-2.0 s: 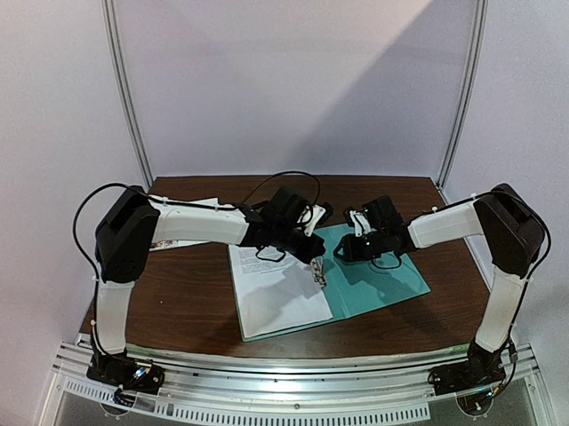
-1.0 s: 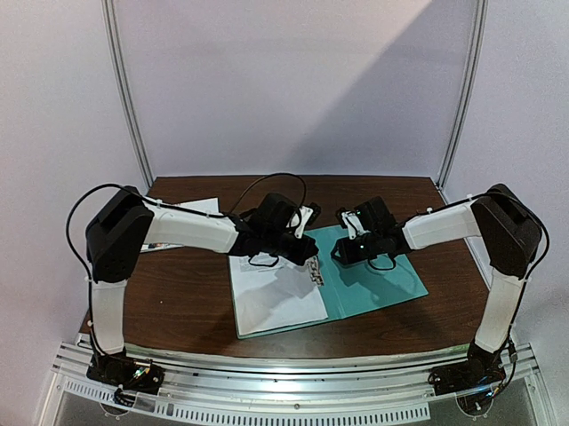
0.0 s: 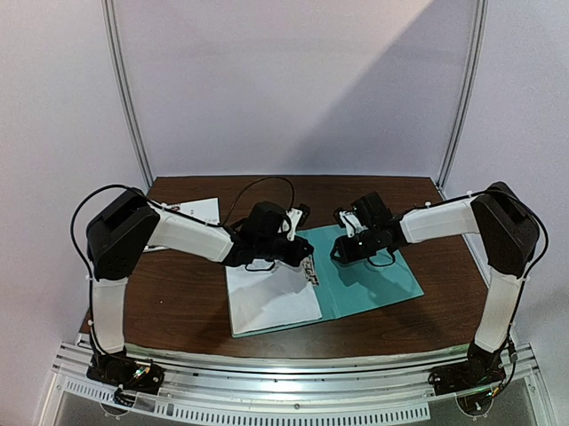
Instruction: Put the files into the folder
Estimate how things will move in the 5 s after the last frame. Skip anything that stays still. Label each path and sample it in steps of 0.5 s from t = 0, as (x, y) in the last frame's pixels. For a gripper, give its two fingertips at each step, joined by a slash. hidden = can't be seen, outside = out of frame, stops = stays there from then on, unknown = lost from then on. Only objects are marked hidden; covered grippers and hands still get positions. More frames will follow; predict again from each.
teal folder: (316, 273) (316, 273) (313, 273) (304, 272) (296, 271) (292, 271) (288, 270) stops
white printed sheet: (269, 280) (269, 280) (266, 280) (256, 277) (246, 273) (242, 272) (238, 271) (237, 266) (236, 262) (235, 259) (234, 265)
robot's left gripper: (309, 252)/(309, 252) (306, 253)/(306, 253) (303, 253)/(303, 253) (294, 251)/(294, 251) (286, 252)/(286, 252) (281, 253)/(281, 253) (277, 252)/(277, 252) (275, 252)/(275, 252) (274, 252)/(274, 252) (275, 251)/(277, 252) (276, 253)/(280, 253)
robot's right gripper: (332, 256)/(341, 254) (330, 255)/(339, 253) (329, 254)/(338, 252) (324, 252)/(334, 250) (321, 253)/(330, 251) (319, 251)/(328, 249) (316, 250)/(325, 248) stops

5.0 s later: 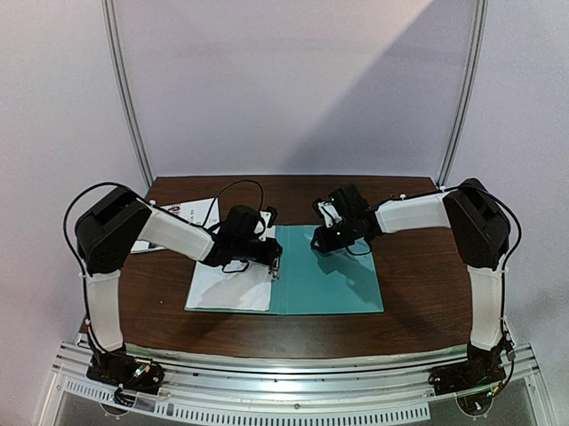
white printed sheet: (234, 265) (235, 267) (234, 273) stops
robot's left gripper: (276, 253)/(280, 254) (273, 255)/(281, 256) (266, 257)/(277, 259) (257, 256)/(271, 258) (216, 229)/(235, 230) (150, 233)/(168, 226) (122, 256)/(136, 242) (128, 257)/(137, 242) (134, 249)/(138, 240) (137, 245)/(137, 245) (125, 224)/(125, 224)
robot's right gripper: (315, 248)/(324, 246) (314, 248)/(324, 246) (312, 249)/(321, 247) (310, 251)/(319, 248) (298, 254)/(308, 250) (297, 263)/(308, 258) (303, 270)/(316, 262) stops

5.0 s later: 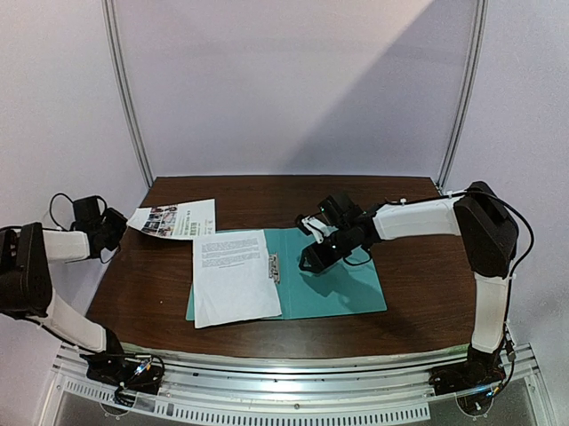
folded colour brochure: (175, 220) (173, 219) (170, 216) (176, 219) (183, 230) (186, 235) stops
robot's left gripper: (124, 222)/(124, 222) (124, 204)/(124, 204) (126, 196)/(126, 196) (151, 191)/(151, 191) (171, 188)/(171, 188) (151, 237)/(178, 219) (145, 276)/(166, 255) (152, 277)/(166, 258) (155, 273)/(167, 255) stops
robot's right gripper: (301, 267)/(315, 259) (252, 246)/(269, 228) (204, 251)/(217, 225) (187, 253)/(200, 225) (184, 244)/(198, 216) (227, 281)/(240, 254) (247, 252)/(267, 228) (257, 257)/(277, 235) stops

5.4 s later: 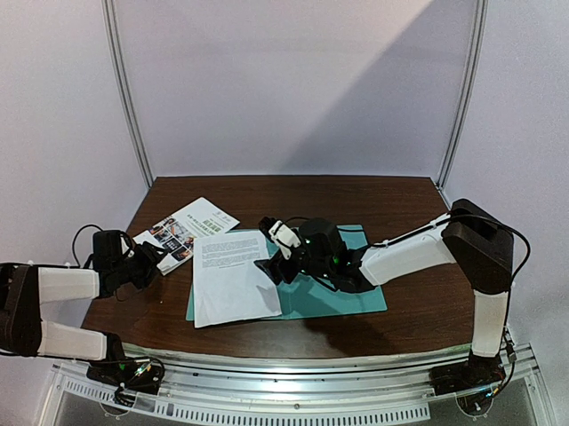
folded colour brochure: (186, 234) (186, 234) (186, 234) (186, 234) (186, 234) (186, 234) (186, 231) (182, 224) (180, 203) (209, 153) (223, 158)
robot's left gripper: (158, 267)/(166, 251) (158, 272)/(166, 256) (161, 275)/(167, 258) (162, 272)/(167, 255) (163, 273)/(167, 257) (162, 270)/(166, 255) (164, 264)/(165, 259) (159, 237)/(159, 237) (155, 170)/(155, 170) (199, 91)/(199, 91) (210, 51)/(210, 51)
robot's right gripper: (256, 262)/(276, 241) (255, 261)/(274, 240) (254, 263)/(274, 241) (253, 261)/(273, 240) (254, 262)/(273, 241) (254, 262)/(273, 241) (253, 262)/(272, 241) (252, 262)/(271, 240) (249, 249)/(268, 226) (288, 207)/(314, 186) (374, 169)/(406, 161)

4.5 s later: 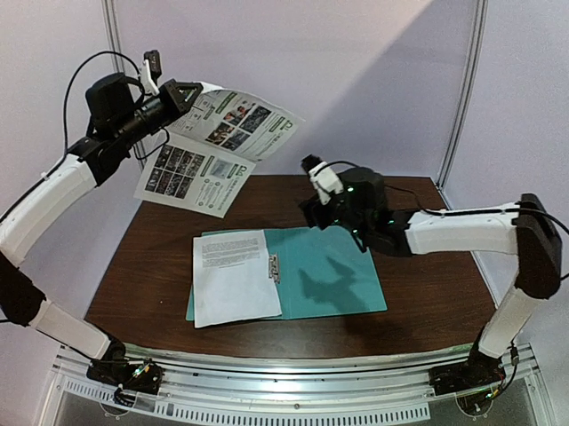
folded colour brochure: (213, 148) (224, 159) (214, 217) (198, 250) (197, 253) (197, 253) (197, 249) (229, 200) (283, 183) (344, 196) (363, 202)
robot's left gripper: (201, 87)/(201, 87) (210, 50)/(210, 50) (213, 135)/(213, 135) (231, 173)/(231, 173) (239, 172)/(239, 172) (241, 173)/(241, 173) (234, 168)/(235, 167) (200, 152)/(217, 138) (204, 225)/(221, 216) (265, 233)/(287, 239) (287, 242)/(308, 262)
robot's right gripper: (296, 200)/(323, 181) (376, 167)/(409, 160) (350, 158)/(379, 152) (312, 180)/(333, 173) (267, 209)/(284, 203) (252, 214)/(264, 211) (249, 213)/(249, 213) (272, 159)/(273, 159) (326, 139)/(327, 139) (378, 138)/(379, 138) (377, 130)/(377, 131)

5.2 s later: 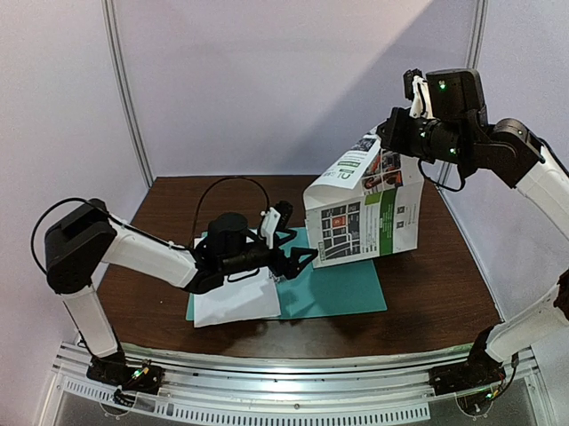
folded colour brochure: (365, 202) (364, 197) (346, 194) (328, 192) (324, 207) (321, 217) (318, 221) (321, 224) (342, 198) (374, 152) (384, 131)
robot's left gripper: (296, 234)/(317, 253) (312, 219)/(326, 230) (324, 217)/(324, 217) (302, 203)/(302, 203) (296, 191)/(296, 191) (294, 202)/(294, 202) (294, 208)/(294, 208) (294, 214)/(294, 214) (293, 228)/(295, 215) (242, 195)/(268, 185) (242, 177)/(270, 173)
robot's right gripper: (379, 130)/(379, 130) (382, 127)/(383, 127) (384, 117)/(388, 118) (358, 128)/(398, 135) (375, 161)/(408, 174) (366, 214)/(387, 239) (357, 208)/(373, 234) (361, 214)/(365, 223) (362, 202)/(362, 202) (386, 125)/(386, 125) (366, 126)/(366, 126)

